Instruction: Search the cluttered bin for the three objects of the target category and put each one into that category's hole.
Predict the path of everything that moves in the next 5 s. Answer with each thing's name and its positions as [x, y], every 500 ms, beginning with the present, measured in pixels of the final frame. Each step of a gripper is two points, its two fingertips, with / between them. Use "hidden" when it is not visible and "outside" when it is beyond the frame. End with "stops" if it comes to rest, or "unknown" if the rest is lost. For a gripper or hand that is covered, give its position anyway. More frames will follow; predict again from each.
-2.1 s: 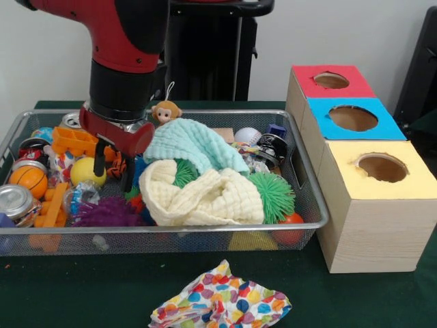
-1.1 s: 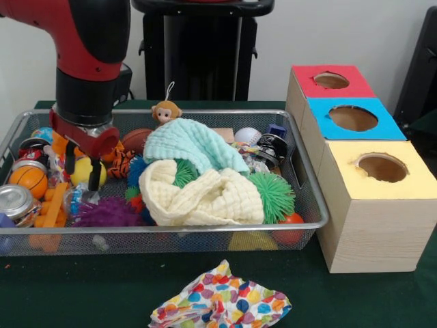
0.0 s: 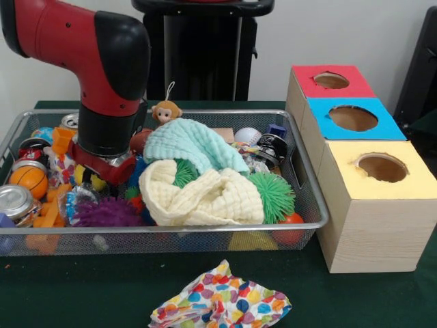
crushed clear plastic bottle: [79, 203] [78, 203] [69, 200] [63, 203] [62, 203] [64, 204] [66, 206] [66, 206] stops
yellow smiley ball: [91, 177] [90, 176] [94, 181] [105, 190] stops
gripper: [102, 211]/[83, 200] [101, 213]/[83, 201] [90, 209]/[71, 197] [83, 198]/[64, 186] [77, 192]/[57, 179] [79, 193]/[59, 181] [82, 197]/[62, 184] [77, 199]/[59, 187] [73, 201]/[56, 188] [66, 192]/[49, 179] [81, 200]/[64, 187]

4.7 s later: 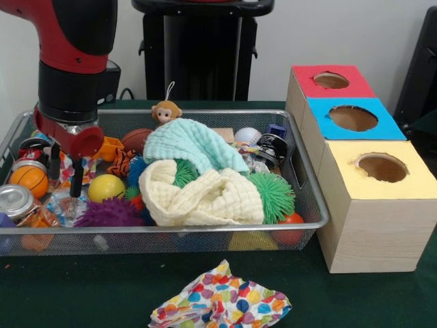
crushed clear plastic bottle: [66, 206] [71, 207] [74, 208] [63, 204] [62, 204] [67, 202] [76, 199] [103, 168] [130, 142] [139, 143] [159, 148]
yellow smiley ball: [106, 191] [107, 191] [108, 192] [107, 190] [106, 191] [106, 191] [108, 191] [103, 187] [97, 184] [94, 187] [102, 191]
gripper: [68, 192]/[51, 179] [88, 207]/[72, 194] [90, 212]/[75, 199] [68, 210]/[56, 196] [70, 211]/[58, 198] [76, 208]/[69, 202] [81, 207]/[74, 201] [117, 165]/[108, 159] [136, 142]/[126, 136] [144, 144]/[133, 137] [164, 150]/[152, 144]

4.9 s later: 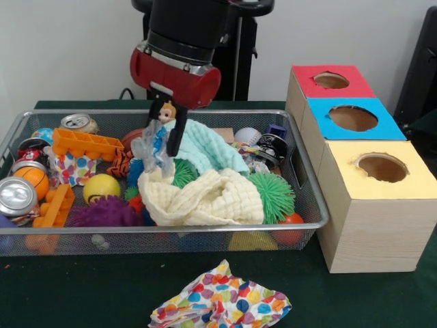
crushed clear plastic bottle: [154, 148] [182, 146] [223, 135] [271, 116] [307, 97] [339, 76] [377, 57] [390, 61] [365, 75] [365, 90] [371, 101]
gripper: [159, 149]/[147, 143] [188, 149]/[175, 144] [233, 137]/[218, 133] [275, 119]/[260, 116] [312, 102]/[296, 100] [336, 74]/[320, 73] [375, 60]/[359, 59] [386, 63]/[371, 62] [357, 79]/[343, 78] [360, 90]/[346, 89] [368, 101]/[355, 100]

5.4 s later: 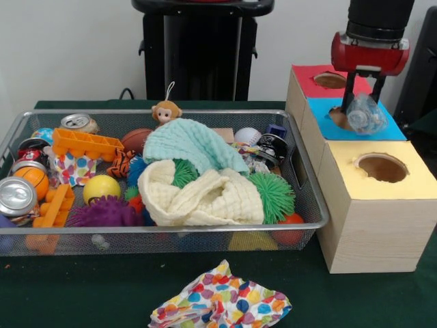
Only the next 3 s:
crushed clear plastic bottle: [366, 115] [371, 123] [378, 131] [376, 132] [364, 123] [354, 115] [294, 110]
gripper: [361, 115]/[349, 114] [365, 121]/[353, 120] [372, 133]/[359, 132] [372, 134]/[359, 134] [359, 125]/[346, 125] [350, 115]/[338, 114] [299, 110]/[286, 108]

